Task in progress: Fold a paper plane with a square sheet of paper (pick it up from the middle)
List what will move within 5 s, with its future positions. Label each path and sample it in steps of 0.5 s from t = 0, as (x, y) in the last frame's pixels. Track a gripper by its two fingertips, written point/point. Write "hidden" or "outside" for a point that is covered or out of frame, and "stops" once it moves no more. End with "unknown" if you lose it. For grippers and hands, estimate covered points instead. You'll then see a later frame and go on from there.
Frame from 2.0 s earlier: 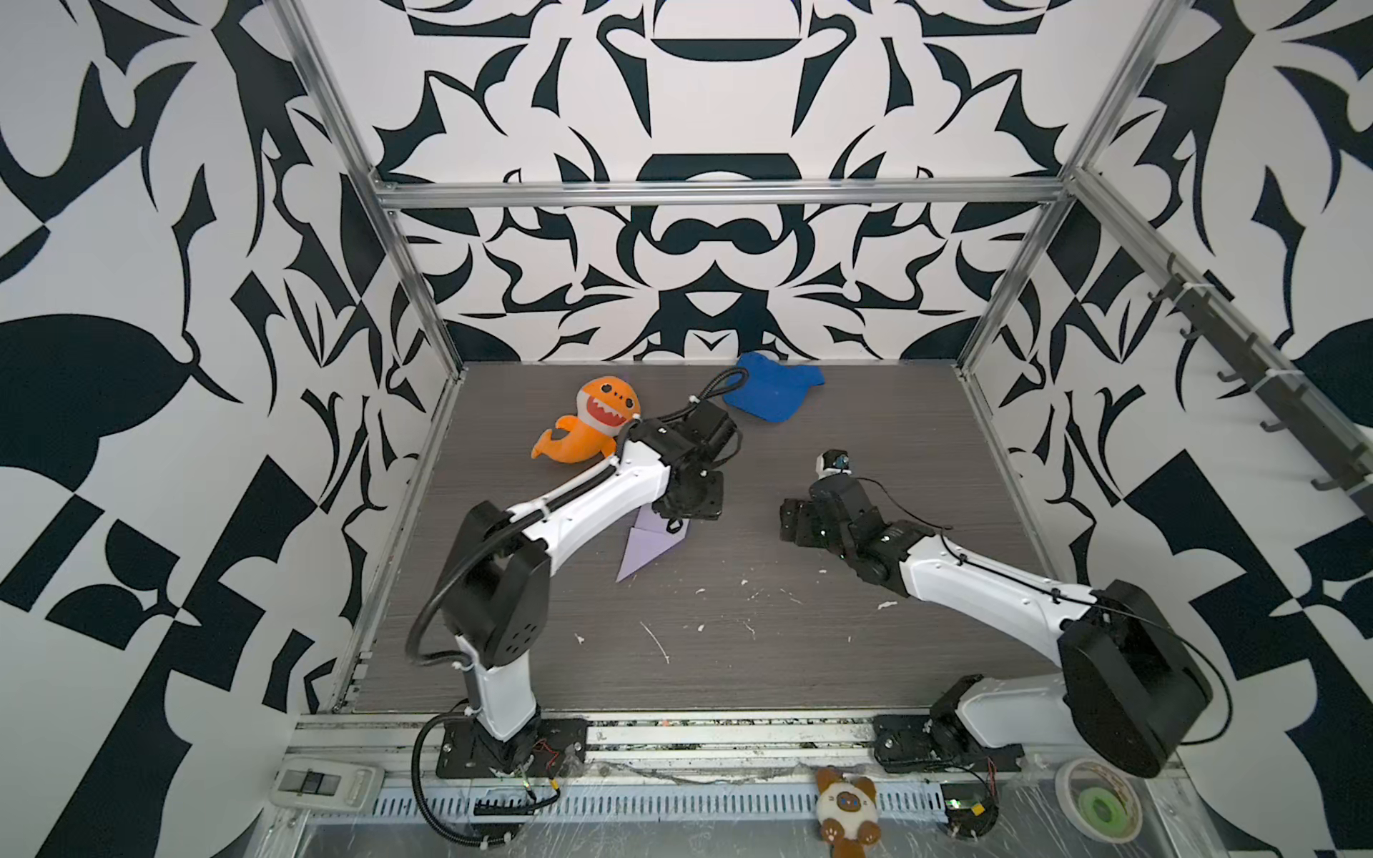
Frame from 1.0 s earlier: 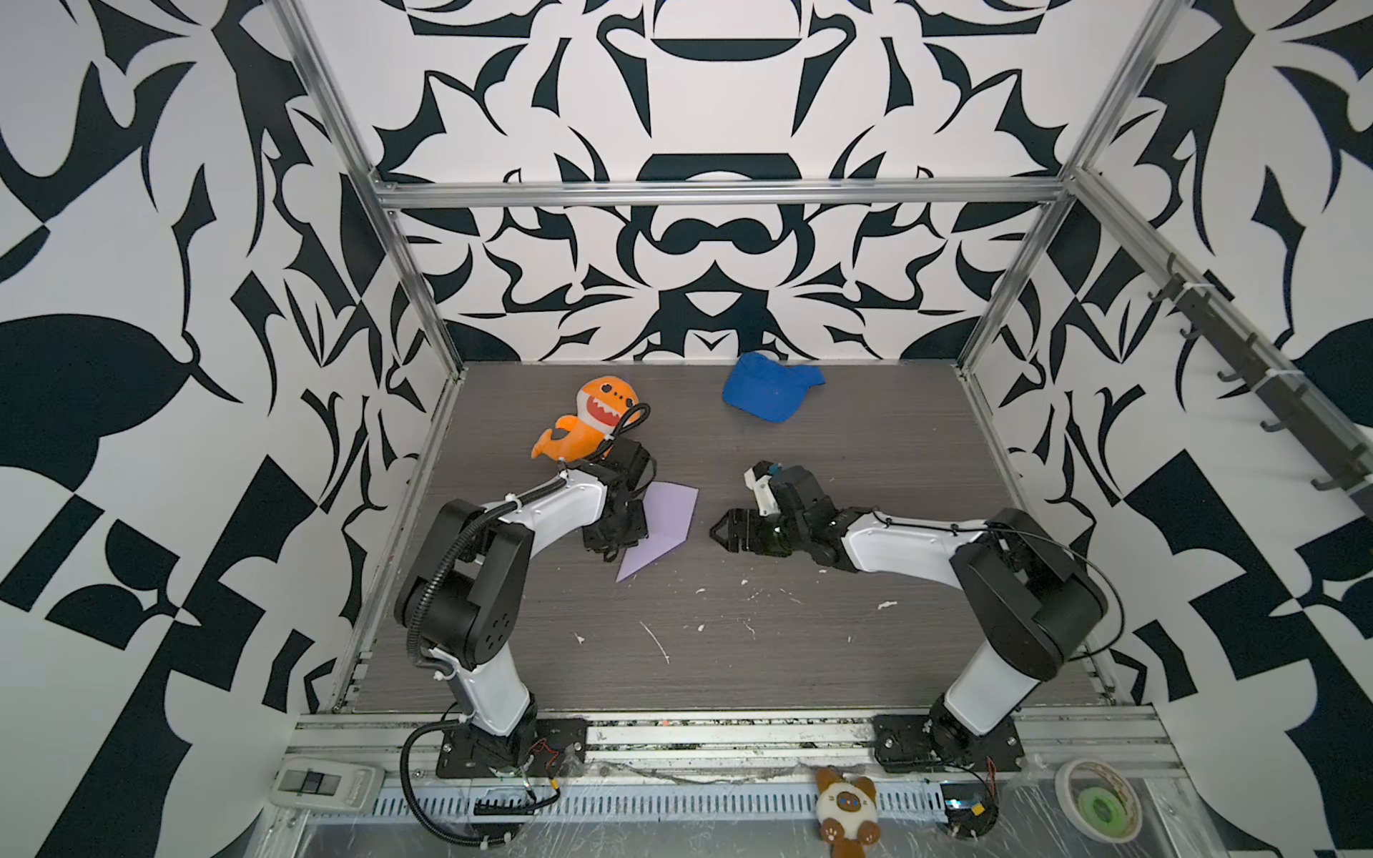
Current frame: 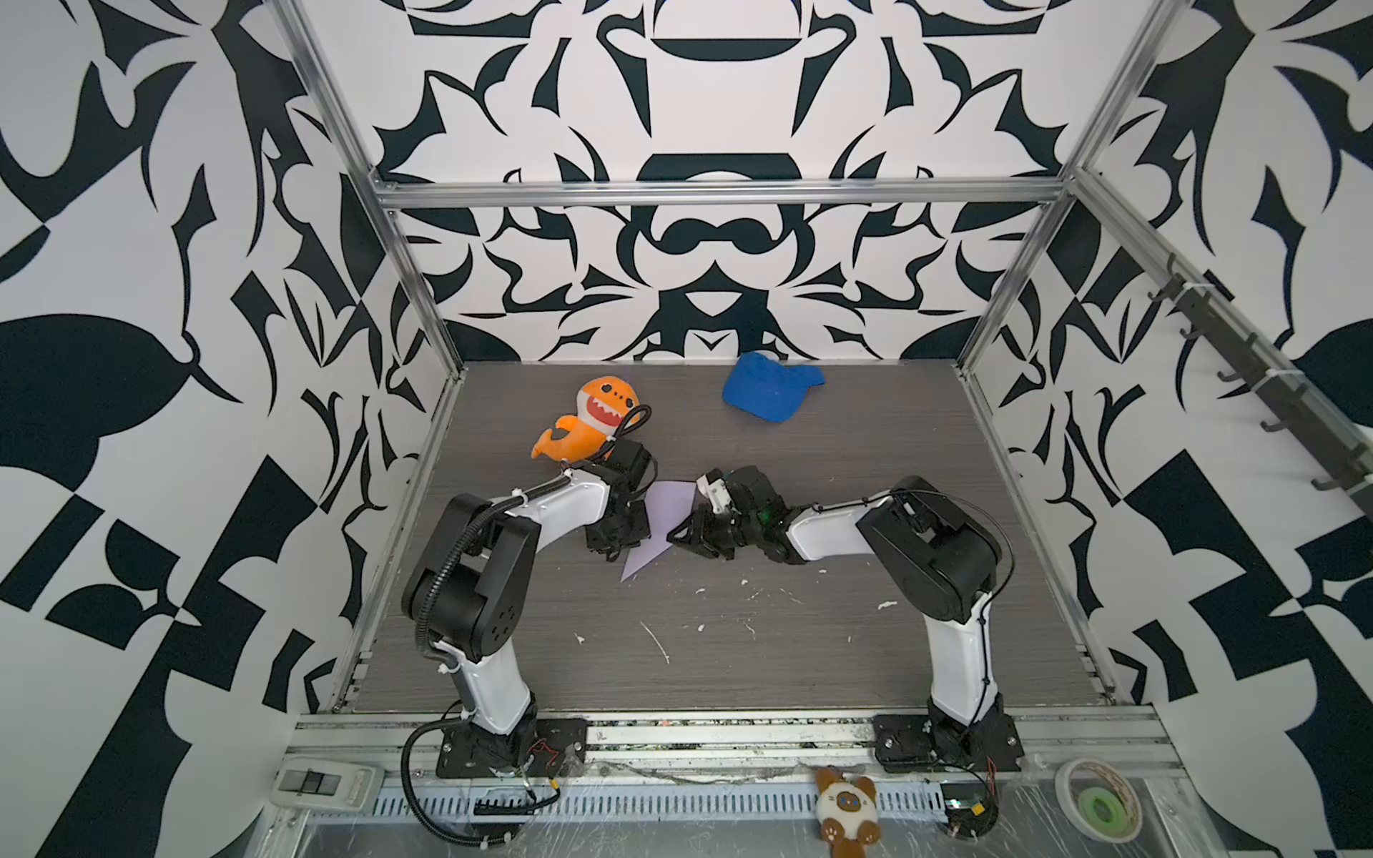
purple folded paper: (661, 521) (697, 509) (719, 508) (739, 509) (751, 511) (751, 511) (749, 515) (748, 517) (746, 520) stops
robot's left gripper: (622, 544)/(631, 542) (617, 517)/(651, 509) (689, 503)/(736, 519) (719, 526)/(744, 554) (723, 527)/(739, 547) (725, 534)/(735, 546) (727, 543)/(733, 550) (727, 545)/(732, 550) (728, 546)/(734, 551) (718, 552)/(724, 557) (715, 554)/(720, 559)
robot's right gripper: (667, 537)/(673, 541) (695, 525)/(695, 525) (745, 522)/(745, 522) (757, 526)/(757, 526) (757, 526)/(757, 526) (752, 517)/(760, 528) (753, 519)/(763, 532) (770, 505)/(786, 519) (768, 519)/(793, 525) (746, 521)/(759, 506) (751, 530)/(755, 513)

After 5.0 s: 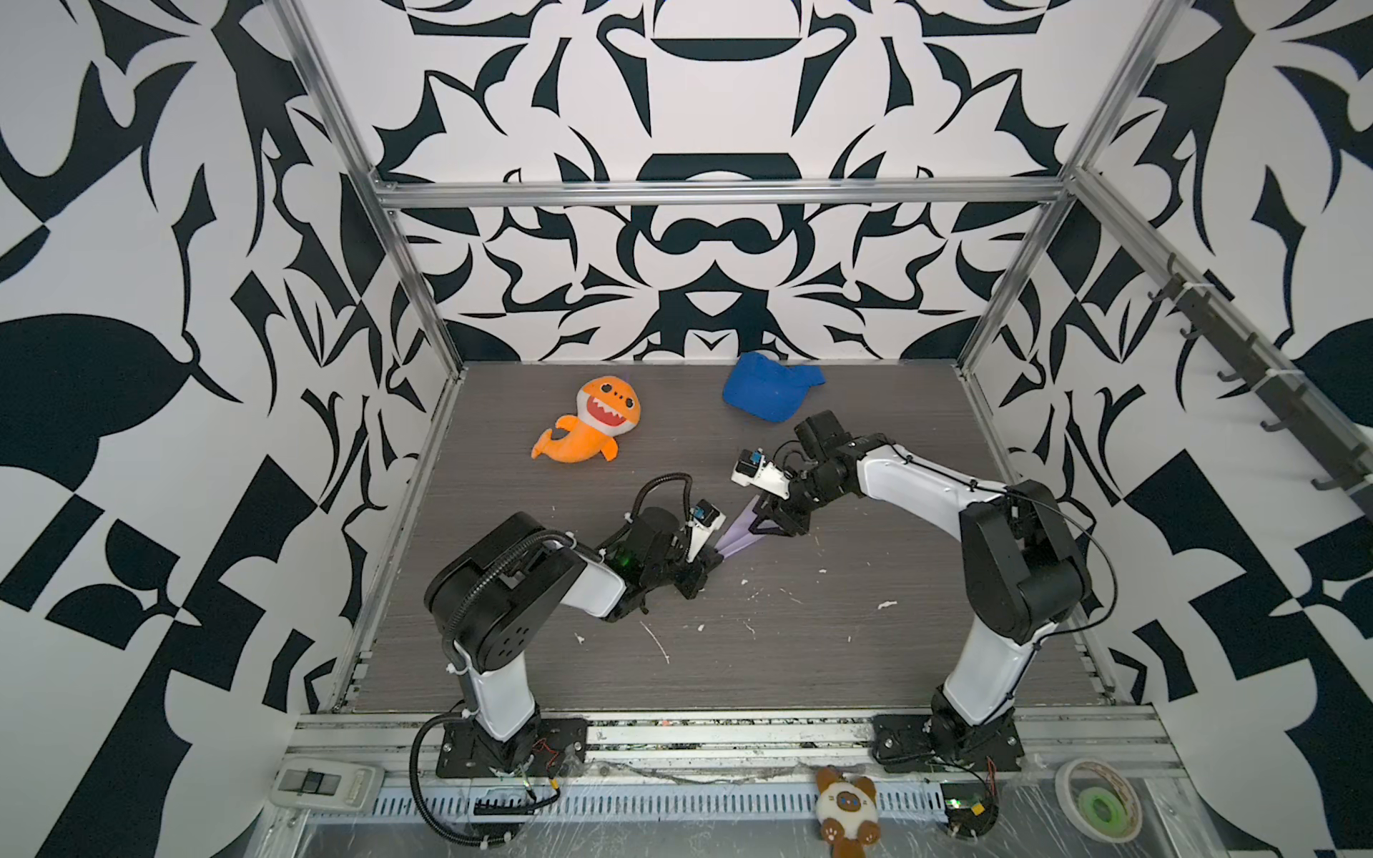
robot's right gripper: (751, 530)/(755, 513) (755, 535)/(756, 529) (756, 537)/(756, 537) (754, 533)/(754, 533) (753, 535)/(753, 535) (752, 533)/(752, 533) (752, 533)/(752, 533) (753, 533)/(753, 533) (756, 533)/(756, 521) (785, 480)/(823, 453) (791, 491)/(823, 487)

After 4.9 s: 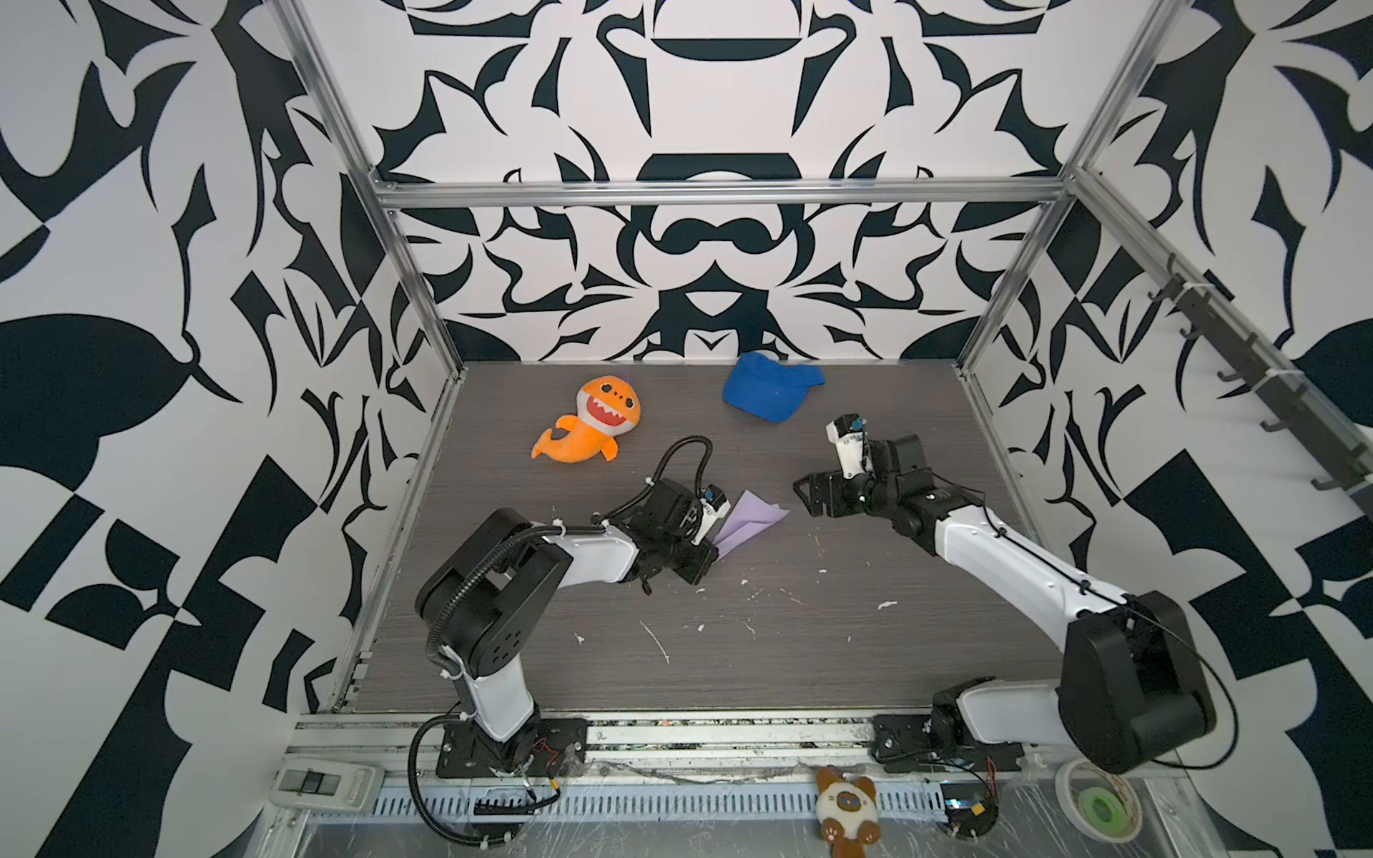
robot's right gripper: (794, 486)/(833, 480) (735, 543)/(745, 541) (724, 542)/(731, 541) (724, 533)/(730, 533) stops

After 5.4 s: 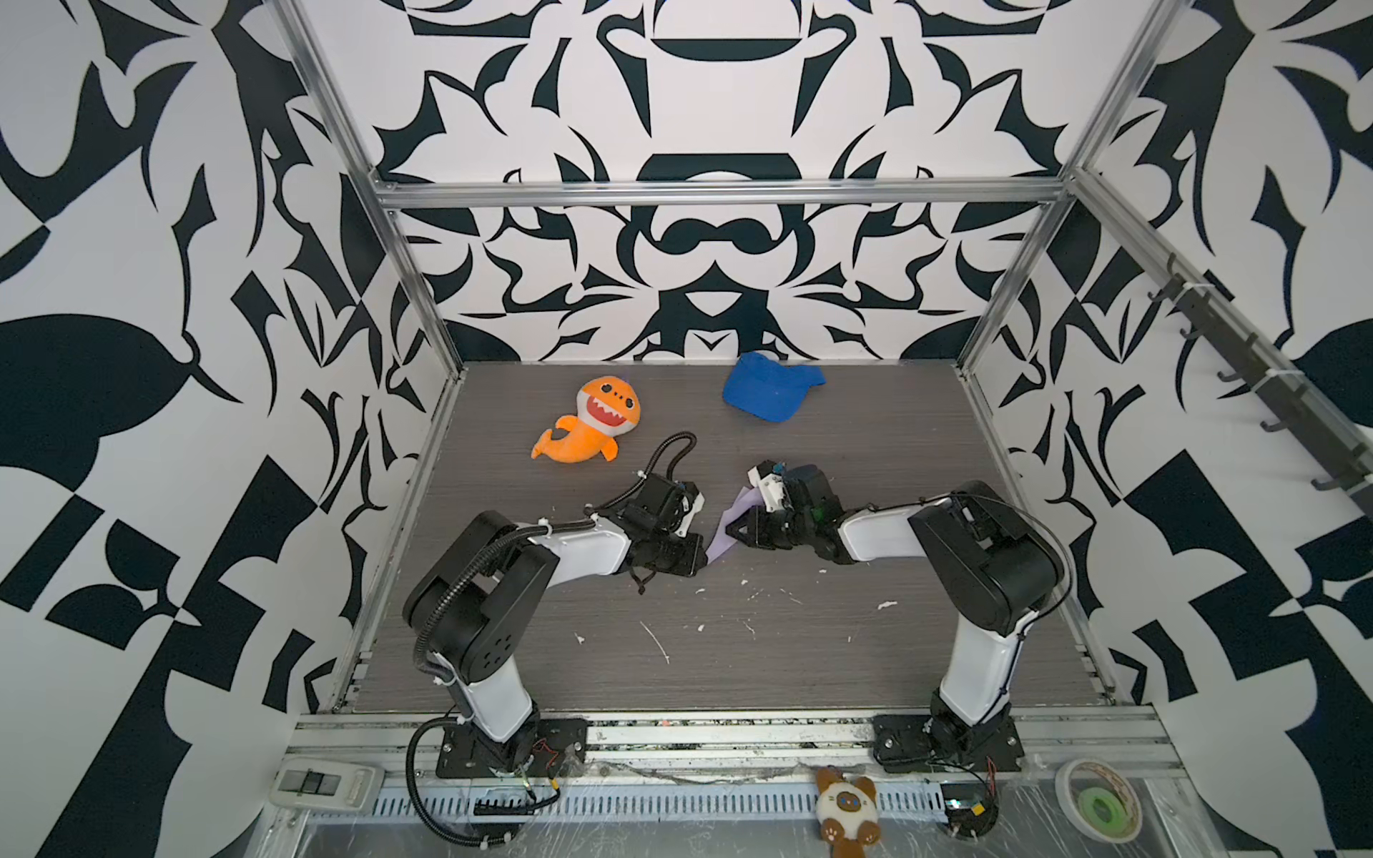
robot's left gripper: (699, 560)/(705, 561) (700, 555)/(708, 556) (704, 558)/(705, 558) (697, 553)/(705, 553) (718, 541)/(723, 540) (713, 554)/(716, 554) stops
robot's right gripper: (727, 530)/(732, 531) (727, 530)/(731, 531) (727, 530)/(731, 531) (727, 530)/(731, 531) (726, 530)/(730, 531) (726, 530)/(730, 531) (727, 531)/(731, 532) (713, 538)/(714, 538) (729, 533)/(730, 533) (754, 518)/(755, 518) (728, 532)/(729, 532)

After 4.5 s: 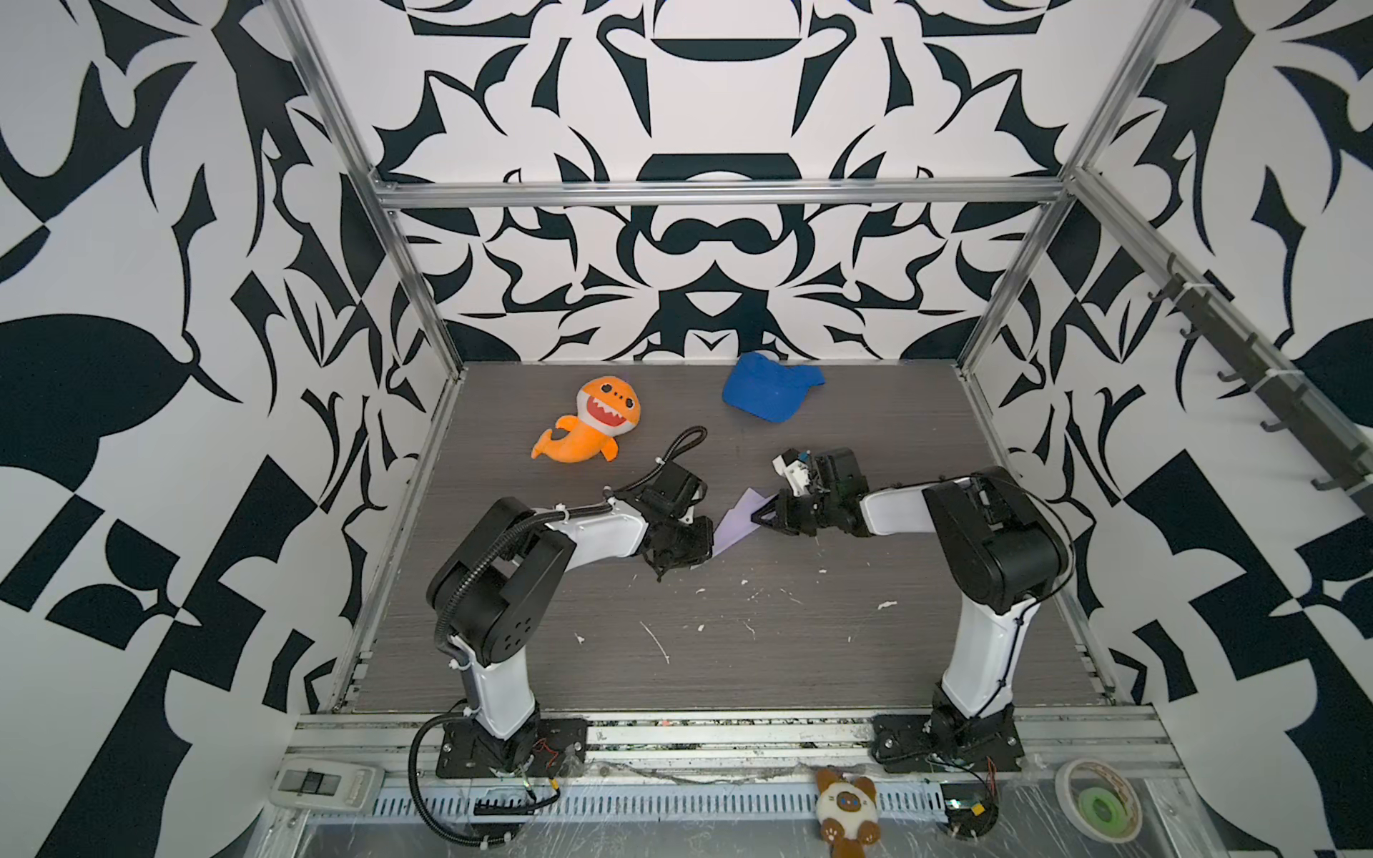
robot's right gripper: (754, 518)/(755, 518) (728, 532)/(729, 532) (724, 541)/(724, 541) (760, 518)/(761, 518) (786, 504)/(787, 504) (761, 502)/(762, 502) (722, 538)/(723, 538) (729, 545)/(729, 545) (743, 536)/(743, 536) (777, 517)/(777, 517) (792, 504)/(792, 504)

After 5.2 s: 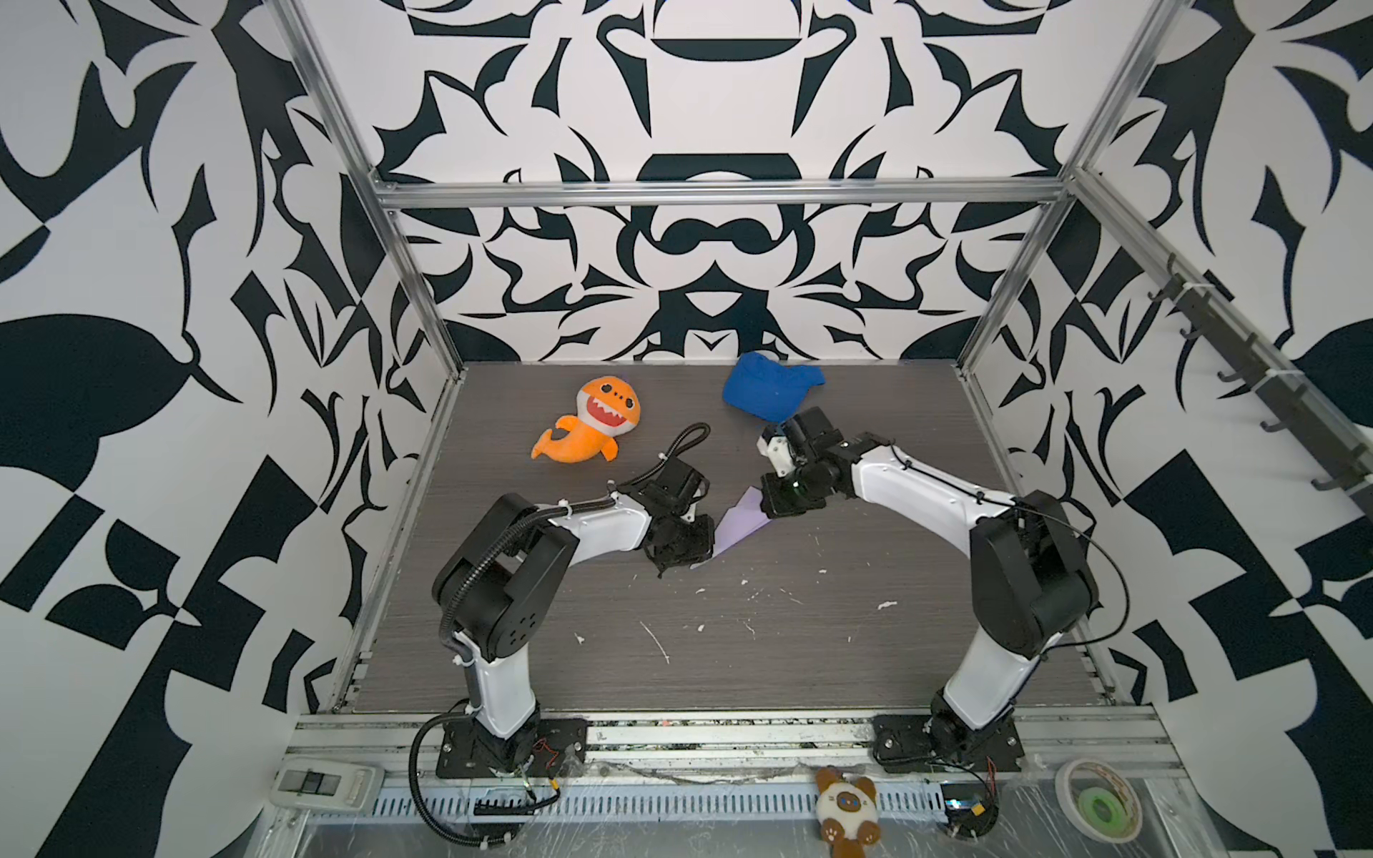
robot's left gripper: (707, 555)/(708, 555) (707, 555)/(708, 555) (707, 556)/(708, 556) (700, 561)/(700, 561) (694, 567)/(695, 567) (665, 550)/(673, 548) (586, 506)/(627, 492) (538, 504)/(588, 480) (543, 511)/(591, 486) stops
robot's right gripper: (762, 508)/(762, 508) (726, 538)/(727, 538) (726, 541)/(726, 541) (728, 541)/(728, 541) (728, 541)/(728, 541) (728, 534)/(728, 534) (715, 508)/(751, 501) (700, 504)/(740, 500) (714, 506)/(745, 505) (731, 508)/(749, 508) (741, 518)/(753, 519)

